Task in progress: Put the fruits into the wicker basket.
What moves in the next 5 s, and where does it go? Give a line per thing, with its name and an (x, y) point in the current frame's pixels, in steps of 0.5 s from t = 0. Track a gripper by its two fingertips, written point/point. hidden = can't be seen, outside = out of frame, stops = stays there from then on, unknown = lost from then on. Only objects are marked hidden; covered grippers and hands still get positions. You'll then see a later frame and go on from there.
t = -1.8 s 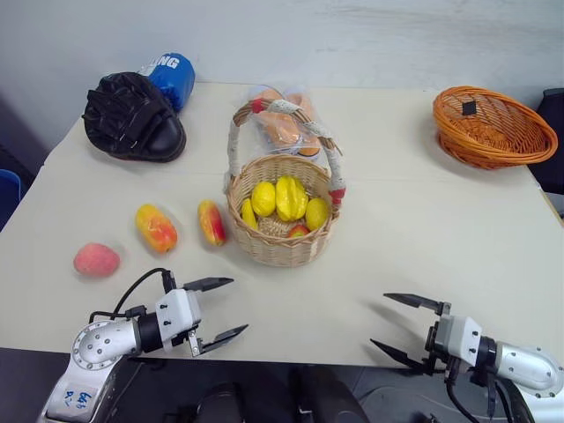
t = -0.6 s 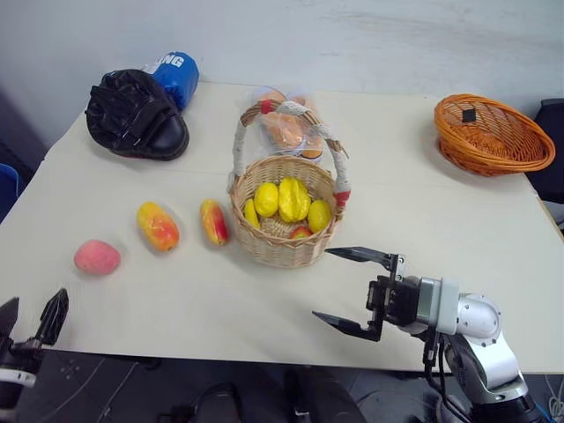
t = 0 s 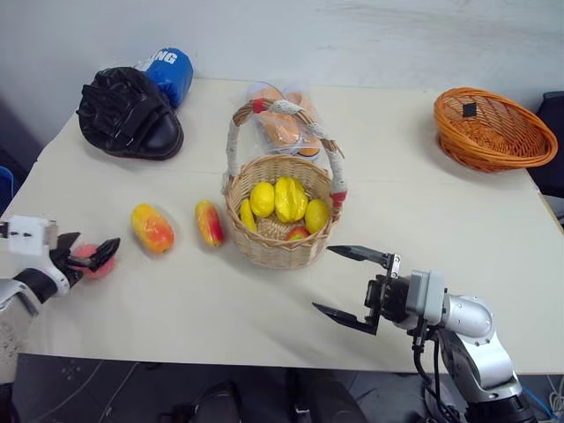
pink peach: (93, 261) (169, 233) (258, 196) (267, 212) (273, 226) (282, 226) (281, 226) (280, 226) (287, 226) (277, 226) (269, 226)
plump yellow-orange mango: (152, 228) (162, 228) (167, 226) (161, 228) (156, 229) (164, 225) (172, 223) (172, 201) (216, 167) (258, 178) (286, 191)
slim red-yellow mango: (209, 223) (217, 222) (222, 222) (216, 223) (211, 223) (219, 222) (218, 222) (218, 222) (226, 219) (215, 222) (210, 222)
light wicker basket with handle: (284, 199) (292, 200) (295, 200) (289, 200) (284, 200) (293, 200) (292, 200) (291, 200) (300, 200) (287, 200) (282, 199)
left gripper: (81, 233)/(121, 238) (180, 209)/(204, 229) (285, 176)/(295, 206) (236, 174)/(254, 207) (160, 193)/(188, 221) (88, 241)/(121, 245) (139, 234)/(161, 231) (175, 201)/(192, 205) (214, 160)/(233, 189) (185, 176)/(207, 201) (95, 209)/(128, 220)
right gripper: (326, 248)/(311, 302) (362, 236)/(339, 284) (395, 229)/(363, 271) (381, 246)/(351, 288) (362, 257)/(335, 301) (330, 245)/(311, 296) (329, 234)/(307, 286) (348, 219)/(319, 267) (391, 195)/(351, 233) (374, 212)/(340, 256) (348, 222)/(321, 275)

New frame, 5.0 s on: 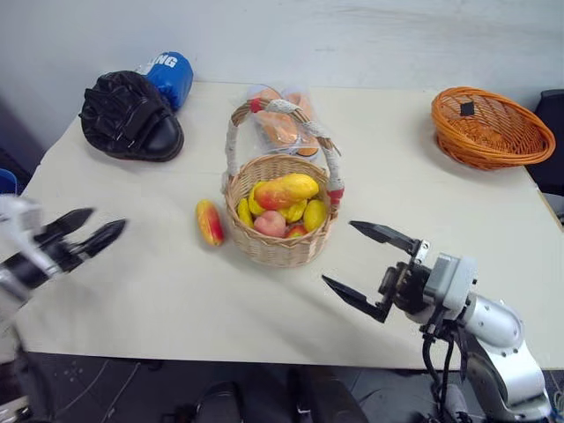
pink peach: (269, 226) (287, 226) (283, 226) (283, 224) (287, 222) (290, 222) (290, 222) (284, 223) (284, 222) (284, 222) (334, 215)
plump yellow-orange mango: (286, 191) (304, 192) (299, 191) (300, 191) (304, 189) (307, 189) (307, 189) (301, 189) (301, 189) (303, 189) (362, 185)
slim red-yellow mango: (210, 222) (226, 220) (221, 215) (222, 210) (227, 205) (218, 187) (246, 183) (306, 208) (311, 219) (312, 219) (365, 218)
light wicker basket with handle: (282, 199) (300, 200) (295, 199) (296, 198) (301, 197) (305, 197) (305, 197) (299, 196) (300, 196) (300, 196) (358, 190)
left gripper: (95, 209)/(128, 220) (105, 232)/(136, 239) (179, 226)/(205, 235) (215, 221)/(236, 229) (227, 217)/(241, 221) (208, 197)/(219, 212) (230, 185)/(241, 208) (238, 183)/(250, 216) (182, 193)/(196, 232) (191, 200)/(203, 242) (223, 197)/(232, 240)
right gripper: (348, 222)/(321, 275) (338, 224)/(319, 278) (342, 230)/(321, 282) (342, 234)/(320, 284) (338, 237)/(316, 286) (355, 228)/(328, 274) (371, 215)/(338, 257) (400, 219)/(361, 253) (392, 199)/(358, 231) (350, 182)/(332, 203) (397, 189)/(385, 199)

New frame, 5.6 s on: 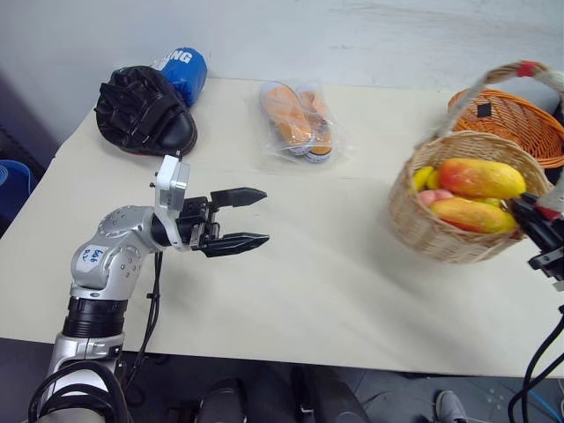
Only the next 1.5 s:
pink peach: (435, 202) (455, 206) stops
plump yellow-orange mango: (481, 178) (499, 188) (496, 191) (494, 194)
slim red-yellow mango: (472, 216) (487, 218) (482, 218) (478, 218)
light wicker basket with handle: (476, 178) (491, 190) (487, 193) (485, 196)
left gripper: (268, 195)/(271, 237) (251, 211)/(256, 253) (231, 231)/(238, 271) (214, 247)/(224, 286)
right gripper: (520, 195)/(506, 200) (506, 228)/(493, 247) (466, 264)/(452, 301) (434, 293)/(420, 345)

